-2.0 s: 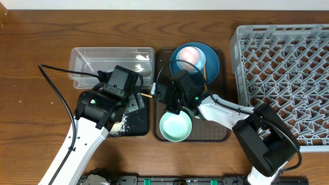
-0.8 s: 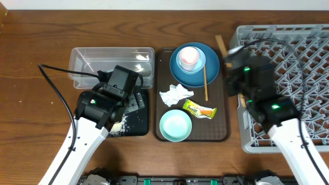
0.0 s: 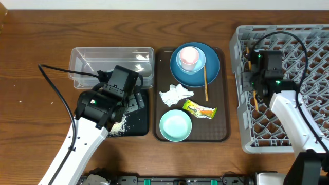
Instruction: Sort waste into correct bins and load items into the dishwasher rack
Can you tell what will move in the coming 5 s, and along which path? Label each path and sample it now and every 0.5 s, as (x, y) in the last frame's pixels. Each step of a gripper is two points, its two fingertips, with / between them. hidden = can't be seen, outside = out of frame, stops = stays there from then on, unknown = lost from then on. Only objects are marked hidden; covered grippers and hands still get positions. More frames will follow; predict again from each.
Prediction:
wooden chopstick: (252, 79) (252, 82) (251, 86) (250, 88) stops
wooden chopstick: (206, 82) (206, 82) (206, 82) (206, 82) (206, 82) (206, 82) (206, 82) (207, 81) (207, 79) (210, 75) (232, 73)
right gripper: (253, 79)/(250, 80) (253, 81)/(250, 81) (253, 82)/(249, 83) (254, 81)/(247, 82) (237, 77)/(228, 79) (218, 77)/(209, 78) (211, 79)/(202, 80) (209, 79)/(204, 80) (209, 80)/(206, 80) (212, 77)/(209, 78) (234, 76)/(231, 76)

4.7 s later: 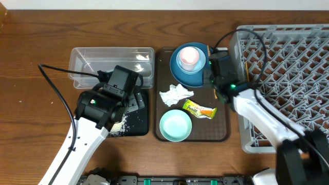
wooden chopstick: (212, 72) (246, 73) (252, 75) (248, 79) (247, 82) (247, 84) stops
left gripper: (134, 85)/(141, 102) (134, 85)/(141, 102) (134, 85)/(141, 102) (134, 85)/(141, 102) (134, 85)/(141, 102) (134, 85)/(141, 102) (134, 85)/(141, 102) (134, 85)/(141, 102) (132, 82)/(142, 96) (151, 86)/(164, 95) (161, 88)/(175, 97)
right gripper: (214, 76)/(211, 77) (247, 76)/(244, 76) (253, 77)/(250, 77) (250, 79)/(247, 80) (249, 80)/(246, 80) (249, 80)/(245, 80) (250, 79)/(245, 79) (253, 77)/(245, 77) stops

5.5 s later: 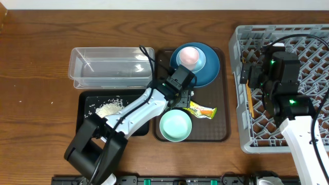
crumpled white napkin: (176, 95) (176, 95) (176, 95) (177, 95) (178, 96) (179, 97) (179, 96) (178, 96) (179, 95) (176, 80) hidden
left gripper: (171, 90)/(185, 99) (171, 91)/(185, 99) (171, 91)/(185, 99) (174, 93)/(182, 97) (177, 94)/(180, 96) (177, 95)/(180, 97) (173, 93)/(183, 98) (177, 95)/(180, 97) (179, 94)/(182, 96) (164, 75)/(167, 77) (136, 66)/(139, 67)

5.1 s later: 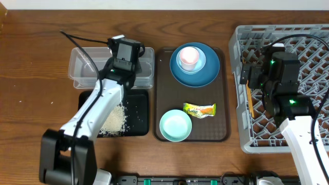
left gripper: (131, 64)/(134, 65) (131, 66)/(138, 68) (127, 65)/(142, 70) (140, 75)/(154, 83) (172, 97)/(183, 109) (190, 107)/(200, 120) (199, 109)/(208, 123) (198, 105)/(206, 119) (198, 104)/(206, 118) (199, 104)/(205, 116) (199, 106)/(204, 115)

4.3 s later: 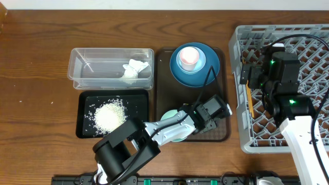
yellow-green snack wrapper: hidden hidden hidden hidden (198, 105) (188, 84) (144, 66) hidden hidden hidden (121, 73)
left gripper: (198, 104)/(205, 117) (199, 106)/(204, 115) (200, 107)/(203, 114) (200, 108)/(203, 113) (199, 103)/(202, 108) (189, 83)/(191, 88) (143, 64)/(147, 68) (122, 66)/(127, 69) (129, 61)/(143, 72) (164, 55)/(167, 70) (177, 57)/(179, 70)

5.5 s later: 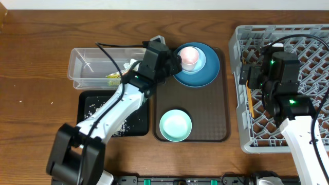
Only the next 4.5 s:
pale pink cup: (189, 58) (189, 58) (189, 58) (189, 58) (190, 59) (191, 60) (192, 61) (193, 65) (195, 69) (197, 72)
left gripper: (177, 57)/(180, 70) (179, 58)/(182, 70) (181, 58)/(184, 70) (183, 59)/(186, 69) (183, 60)/(186, 69) (184, 62)/(186, 69) (184, 63)/(186, 68) (184, 64)/(185, 69) (185, 65)/(184, 70) (185, 66)/(182, 70)
right gripper: (254, 76)/(245, 75) (254, 76)/(245, 75) (254, 76)/(245, 75) (254, 76)/(245, 75) (254, 76)/(245, 75) (254, 76)/(245, 75) (252, 76)/(242, 76) (239, 77)/(231, 80) (227, 78)/(220, 83) (217, 79)/(211, 86)

